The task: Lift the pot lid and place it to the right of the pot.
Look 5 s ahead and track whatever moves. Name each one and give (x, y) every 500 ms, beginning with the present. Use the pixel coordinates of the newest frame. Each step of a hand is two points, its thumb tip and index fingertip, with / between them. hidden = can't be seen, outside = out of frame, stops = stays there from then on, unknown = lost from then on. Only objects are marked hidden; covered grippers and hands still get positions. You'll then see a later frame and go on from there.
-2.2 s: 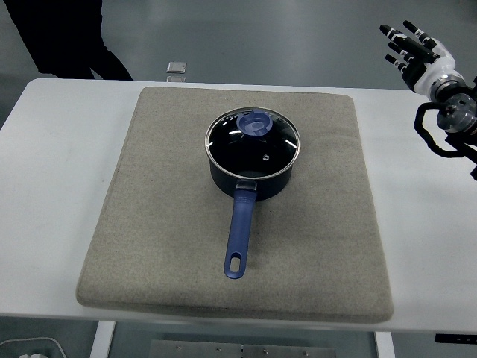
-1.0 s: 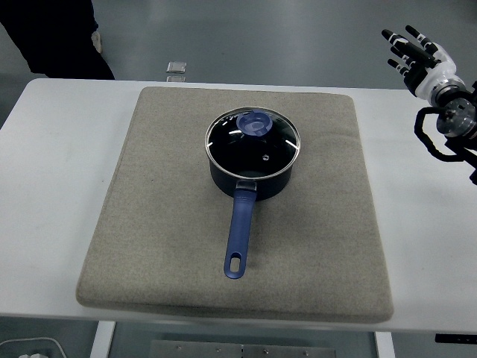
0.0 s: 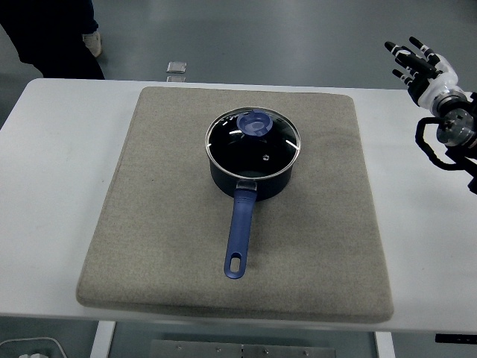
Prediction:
white and black robot hand: (387, 44)/(411, 39) (392, 8)/(420, 7) outside outside outside (286, 32)/(240, 0) (291, 82)/(235, 36) (285, 112)/(230, 74) (283, 125)/(227, 92) (288, 131)/(229, 106) (285, 133)/(223, 113)

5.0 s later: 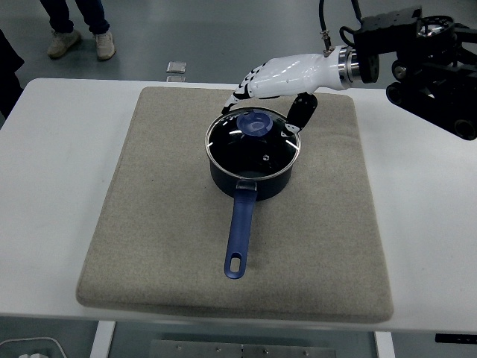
glass lid with blue knob: (253, 142) (253, 142) (253, 142) (253, 142) (253, 142) (256, 144) (267, 148) (272, 135) (290, 92) (350, 64) (375, 90)
dark saucepan with blue handle: (250, 169) (250, 169) (250, 169) (250, 169) (250, 169) (252, 170) (259, 174) stops
white and black robot hand: (285, 133)/(223, 113) (280, 142)/(223, 118) (284, 142)/(225, 119) (287, 141)/(227, 119) (287, 142)/(229, 120) (286, 142)/(234, 124) (284, 143)/(246, 129) (287, 131)/(252, 117) (297, 90)/(272, 78) (354, 63)/(333, 49) (377, 90)/(355, 78)

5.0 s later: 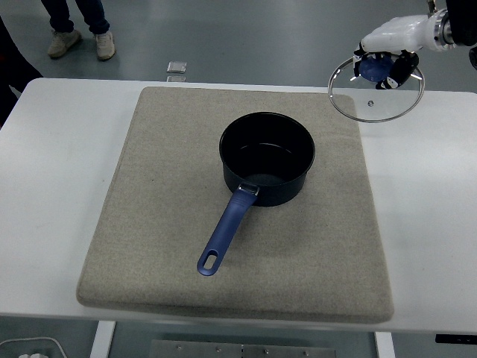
glass lid with blue knob: (376, 87) (361, 122) (350, 139) (353, 147) (349, 154) (336, 157) (332, 157) (329, 158) stops
dark saucepan with blue handle: (259, 174) (259, 174) (259, 174) (259, 174) (256, 174) (248, 175) stops
white and black robot hand: (378, 87)/(356, 75) (363, 121)/(342, 111) (353, 136)/(332, 126) (354, 145)/(335, 134) (349, 153)/(331, 141) (334, 154)/(317, 143) (333, 156)/(311, 138) (338, 155)/(303, 119) (341, 146)/(306, 109) outside (383, 0)/(415, 0)

